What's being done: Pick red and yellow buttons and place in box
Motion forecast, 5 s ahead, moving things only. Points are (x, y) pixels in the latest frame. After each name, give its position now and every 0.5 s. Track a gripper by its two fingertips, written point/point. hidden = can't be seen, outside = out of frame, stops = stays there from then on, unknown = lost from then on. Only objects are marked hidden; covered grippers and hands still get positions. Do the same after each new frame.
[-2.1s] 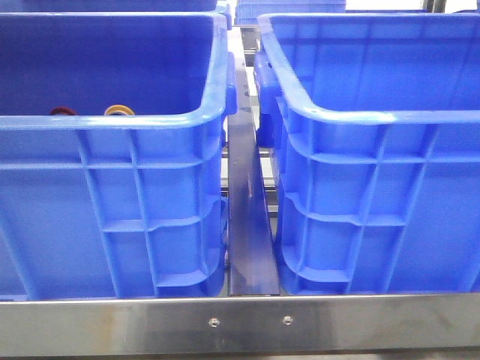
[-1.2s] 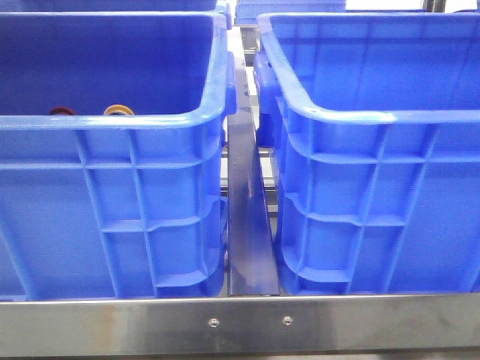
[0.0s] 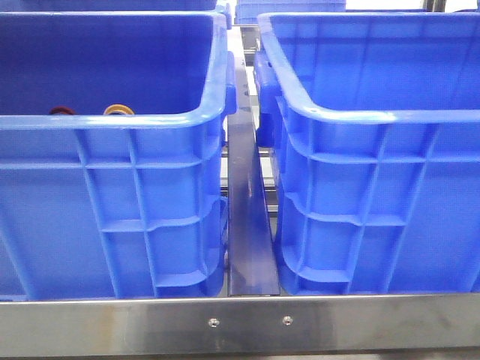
red push button: (61, 120) (61, 120) hidden (67, 112) (95, 72) (124, 32) (154, 3) (190, 19) (227, 35) (248, 45) (248, 45)
left gripper: outside (2, 112)/(41, 106) (15, 139)/(67, 133) (38, 132)/(64, 128) (73, 85)/(102, 82) (109, 38)/(139, 37) (143, 3)/(177, 3) (175, 20)/(219, 19) (207, 37)/(261, 34) (227, 47)/(287, 43) (227, 47)/(287, 43)

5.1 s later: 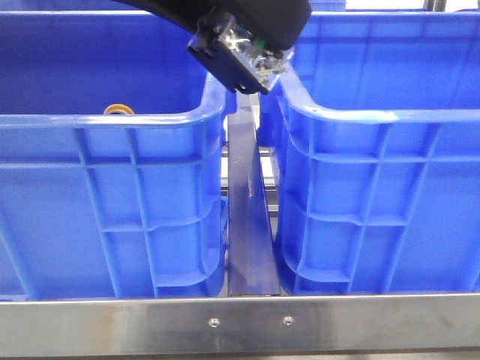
red push button: (248, 45) (248, 46) (248, 44) (252, 33) (317, 14) (405, 15) (399, 59) (386, 99) (385, 107) (387, 110) (387, 111)
left gripper: (227, 47)/(287, 43) (227, 47)/(287, 44) (226, 45)/(286, 42) (223, 47)/(295, 39) (222, 55)/(313, 41) (224, 52)/(316, 38) (225, 48)/(320, 31) (228, 43)/(324, 25) (229, 40)/(325, 21) stops
right gripper: outside outside (304, 4)/(308, 0) (281, 4)/(285, 0) outside outside (391, 33)/(420, 36) (374, 82)/(402, 84) (368, 88)/(401, 90) (361, 84)/(404, 87) (402, 17)/(447, 25)

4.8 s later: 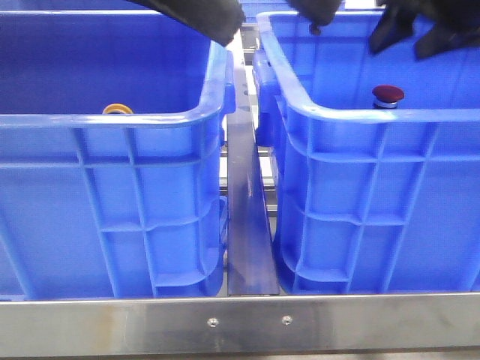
yellow push button: (118, 120) (118, 120) (118, 120) (118, 120) (118, 120) (118, 120) (120, 98) (124, 62) (150, 24) (210, 23) (222, 22)
left gripper: (229, 40)/(325, 21) (198, 36)/(291, 15) (120, 25)/(206, 0) (37, 56)/(103, 39) (71, 110)/(132, 106) (76, 136)/(131, 131) (89, 119)/(133, 117) (106, 73)/(136, 78) (138, 30)/(169, 35) (197, 28)/(238, 32) (209, 28)/(252, 31)
right gripper: (373, 50)/(418, 56) (416, 1)/(461, 9) outside outside outside outside outside outside outside outside outside

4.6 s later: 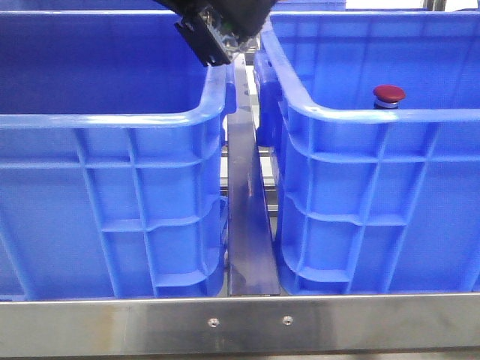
yellow push button: (222, 22) (222, 22) (222, 22) (295, 29) (368, 35) (429, 46) (444, 75) (459, 104) (462, 110) stops
left gripper: (209, 28)/(252, 31) (209, 28)/(252, 31) (209, 28)/(252, 31) (208, 32)/(258, 31) (207, 36)/(264, 31) (206, 40)/(269, 30) (207, 40)/(270, 29) (208, 40)/(272, 28) (209, 40)/(272, 28) (209, 38)/(272, 26) (209, 36)/(272, 23)
right gripper: outside outside (280, 20)/(289, 0) (332, 16)/(348, 6) (384, 12)/(407, 13) (428, 16)/(457, 25) (437, 52)/(467, 57) (446, 87)/(478, 90) (440, 99)/(478, 101) (449, 79)/(478, 82) (467, 49)/(478, 54)

